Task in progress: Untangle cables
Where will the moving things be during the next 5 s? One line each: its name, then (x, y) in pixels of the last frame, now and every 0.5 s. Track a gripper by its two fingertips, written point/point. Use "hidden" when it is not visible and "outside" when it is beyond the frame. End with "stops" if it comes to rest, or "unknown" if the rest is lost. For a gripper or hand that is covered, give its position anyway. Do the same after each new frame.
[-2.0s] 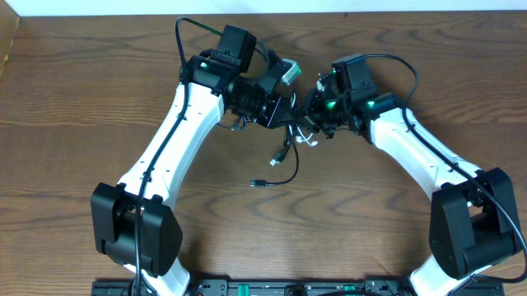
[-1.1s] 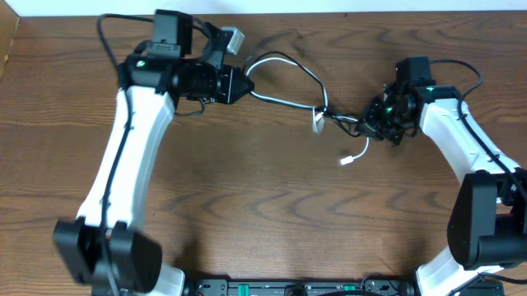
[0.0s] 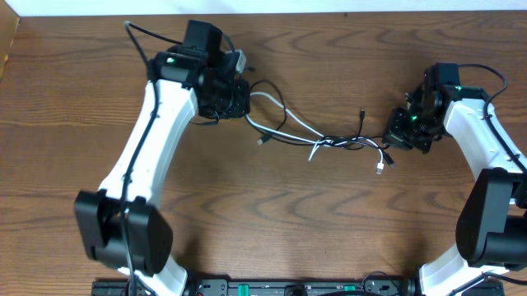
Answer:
white cable: (304, 130) (315, 155) (314, 164) (315, 164) (316, 164) (317, 163) (322, 162) (321, 151) (308, 131) (299, 124) (294, 128)
black cable: (317, 130) (310, 158) (312, 170) (313, 170) (314, 170) (315, 170) (316, 172) (307, 162) (290, 144) (290, 144) (285, 147)
robot's left gripper: (248, 105)/(250, 105) (229, 109)/(248, 109) (280, 115)/(300, 121) (307, 147)/(325, 152) (329, 162)/(344, 165) (337, 168)/(355, 168) (331, 171)/(346, 171) (322, 151)/(323, 151) (325, 108)/(326, 109) (313, 93)/(315, 93) (322, 99)/(324, 99)
robot's right gripper: (385, 141)/(385, 141) (382, 142)/(387, 144) (371, 125)/(397, 135) (397, 112)/(430, 125) (397, 113)/(430, 127) (396, 116)/(430, 129) (396, 116)/(430, 130) (396, 116)/(431, 130) (370, 107)/(401, 112) (349, 107)/(376, 114) (320, 95)/(344, 106)

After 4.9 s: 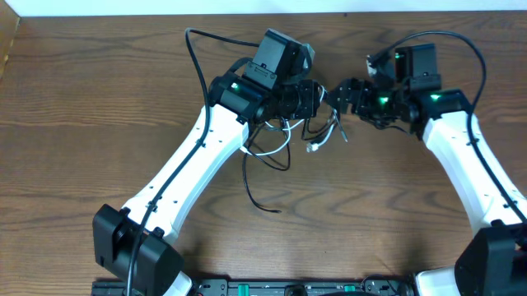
white cable: (295, 127) (292, 130) (292, 125) (245, 107) (272, 113) (292, 113) (306, 113) (319, 117) (331, 121) stops
black cable: (285, 146) (284, 147) (281, 158) (251, 136) (264, 148) (284, 149) (306, 144) (321, 139) (336, 134) stops
robot's left gripper: (322, 98)/(323, 99) (321, 99)/(323, 99) (296, 84)/(297, 84) (269, 75)/(270, 74) (290, 88)/(291, 87) (300, 95)/(301, 95) (249, 84)/(250, 83) (240, 89)/(242, 88) (314, 87)/(332, 88) (325, 110)/(341, 108) (336, 107)/(338, 107)
robot's right gripper: (324, 97)/(348, 108) (312, 96)/(336, 109) (332, 118)/(342, 125) (335, 112)/(338, 113) (295, 115)/(308, 110) (319, 122)/(329, 124) (370, 142)/(382, 147) (372, 136)/(383, 139) (404, 119)/(419, 127) (412, 125)/(428, 133) (411, 128)/(428, 137)

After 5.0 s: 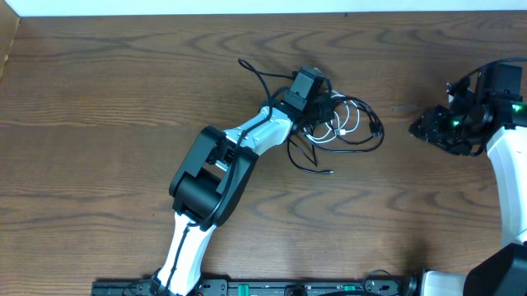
white cable: (331, 119) (317, 128) (308, 122) (305, 119) (300, 113) (295, 107) (290, 104) (287, 102) (290, 82) (289, 90) (291, 109)
black cable: (336, 134) (321, 144) (306, 161) (303, 162) (299, 155) (295, 149) (288, 145) (277, 147) (282, 131) (285, 121) (284, 141)
robot's left gripper: (336, 107)/(338, 107) (327, 109)/(328, 109) (330, 104)/(331, 104) (334, 106)/(335, 106) (313, 82)/(315, 83) (302, 83)/(303, 83) (304, 85)/(305, 86) (304, 85)/(305, 85) (289, 48)/(290, 48) (287, 54)/(288, 54) (292, 81)/(293, 81)
robot's right gripper: (411, 128)/(428, 137) (390, 119)/(409, 126) (338, 107)/(356, 113) (328, 116)/(345, 126) (336, 125)/(352, 137) (327, 112)/(341, 120) (312, 95)/(331, 102) (290, 115)/(299, 120) (294, 131)/(295, 132) (312, 136)/(314, 137) (320, 97)/(348, 95)

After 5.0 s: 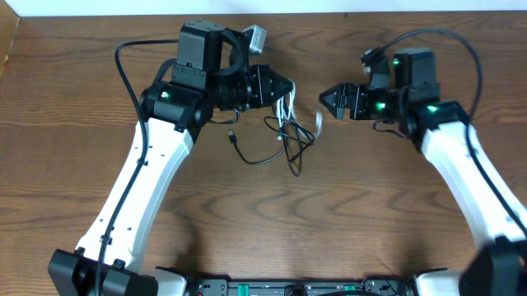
white cable: (291, 109) (291, 114) (291, 115) (297, 110) (305, 104) (295, 110) (299, 110) (310, 86) (321, 109) (312, 102) (311, 102)
black cable: (284, 141) (279, 143) (280, 142) (282, 138) (284, 134) (277, 134) (267, 136) (292, 114) (318, 119) (298, 109) (293, 121)
robot's left gripper: (292, 81)/(293, 81) (292, 81)/(293, 81) (290, 80)/(292, 80) (290, 81)/(291, 81) (274, 88)/(276, 88) (256, 89)/(258, 89) (257, 82)/(258, 82) (309, 65)/(310, 65) (314, 70)/(315, 70) stops
robot's right gripper: (321, 97)/(349, 98) (297, 103)/(314, 90) (289, 98)/(299, 93) (283, 101)/(285, 101) (343, 95)/(343, 95) (378, 113)/(378, 113) (389, 109)/(409, 117) (334, 93)/(358, 91) (308, 93)/(329, 92) (304, 86)/(320, 92) (325, 101)/(325, 101)

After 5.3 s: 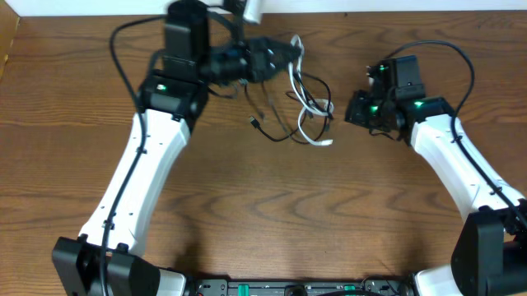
white cable: (308, 92) (294, 107) (293, 120) (298, 123) (288, 104) (322, 130) (332, 144) (333, 146) (333, 146) (333, 146) (327, 143)
black cable: (295, 113) (282, 122) (286, 131) (288, 135) (290, 133) (314, 154) (318, 162) stops
robot's left gripper: (295, 44)/(296, 44) (290, 61)/(290, 61) (293, 81)/(293, 82) (293, 83)/(293, 83) (255, 57)/(255, 57) (203, 35)/(203, 35) (240, 66)/(243, 65) (297, 106)/(309, 107) (306, 124)/(316, 123) (308, 129)/(318, 129) (304, 123)/(305, 123)
robot's right gripper: (350, 111)/(350, 111) (321, 99)/(343, 95) (316, 110)/(319, 93) (291, 121)/(293, 111) (318, 119)/(318, 119) (361, 149)/(361, 149) (358, 146)/(368, 149) (357, 145)/(373, 150) (363, 145)/(381, 149) stops

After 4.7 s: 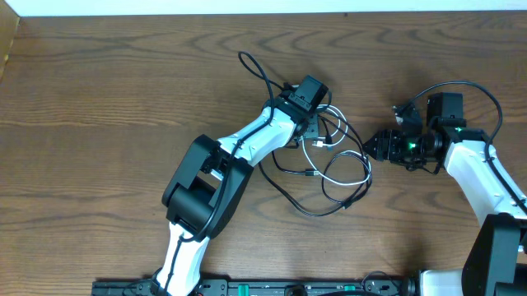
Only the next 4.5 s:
white cable: (333, 146) (323, 141) (313, 137) (306, 118) (291, 114) (288, 111) (287, 109) (287, 107) (285, 104) (281, 99)
black cable: (317, 162) (314, 165) (312, 168) (309, 172) (302, 178) (300, 178) (299, 176) stops
robot's left gripper: (302, 126)/(312, 126) (301, 125)/(302, 125) (309, 82)/(311, 82) (299, 51)/(301, 51) (271, 27)/(273, 27) (270, 25)/(272, 25) (270, 29)/(272, 29) (271, 29)/(273, 30) (280, 29)/(282, 30) (279, 7)/(281, 7)
robot's right gripper: (364, 147)/(383, 152) (360, 147)/(379, 151) (341, 131)/(360, 135) (331, 128)/(350, 133) (319, 118)/(335, 119) (316, 139)/(335, 140) (315, 155)/(319, 157) (325, 134)/(330, 136) (309, 144)/(318, 146) (300, 144)/(309, 146)

